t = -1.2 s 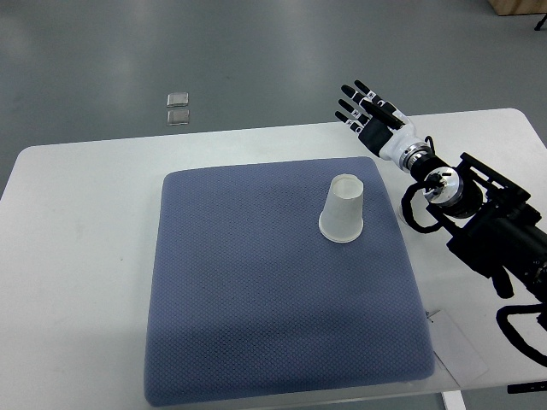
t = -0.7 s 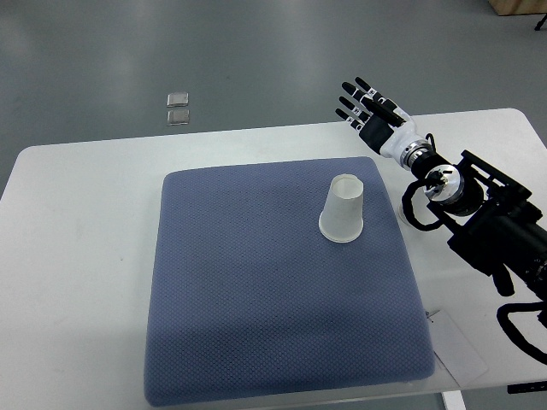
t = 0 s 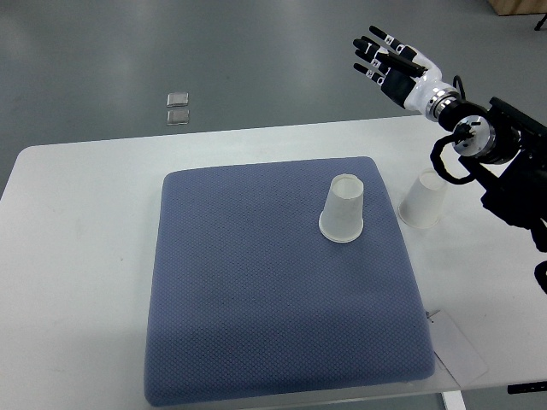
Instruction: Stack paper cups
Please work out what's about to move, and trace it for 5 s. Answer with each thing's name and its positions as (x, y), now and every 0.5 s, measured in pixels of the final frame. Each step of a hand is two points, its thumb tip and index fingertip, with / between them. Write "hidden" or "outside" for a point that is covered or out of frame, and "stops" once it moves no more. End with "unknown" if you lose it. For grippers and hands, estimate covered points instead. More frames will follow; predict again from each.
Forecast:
white paper cup: (422, 199) (422, 199) (422, 199) (422, 199) (422, 199) (422, 199) (422, 199) (424, 194) (432, 168) (439, 124) (426, 101)
five-fingered robot hand: (379, 56)/(371, 28) (400, 115)/(379, 72) (417, 145)/(391, 102) (433, 168)/(404, 129) (443, 187)/(414, 150) (443, 197)/(417, 161) (438, 199)/(416, 169) (437, 193)/(418, 171) (447, 166)/(427, 144) (458, 119)/(432, 97) (449, 96)/(418, 73)

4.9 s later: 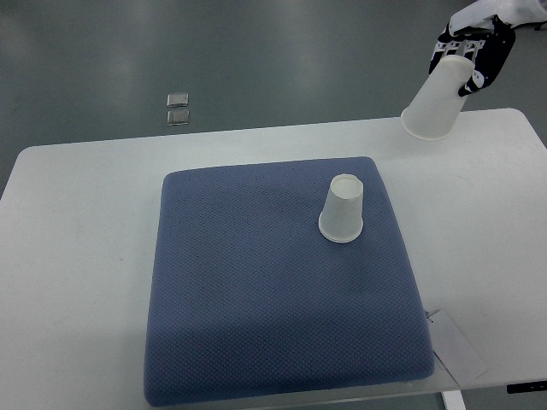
white paper cup: (438, 99) (376, 110) (364, 130) (357, 145) (351, 157) (350, 160) (349, 164) (347, 178) (344, 193) (343, 204) (343, 204)
five-fingered robot hand: (461, 94)/(430, 71) (399, 104)/(367, 83) (388, 123)/(353, 103) (380, 138)/(346, 119) (373, 150)/(340, 131) (372, 155)/(339, 135) (370, 159)/(338, 139) (353, 137)/(327, 113) (335, 116)/(315, 87) (340, 75)/(323, 43) (382, 47)/(365, 19)

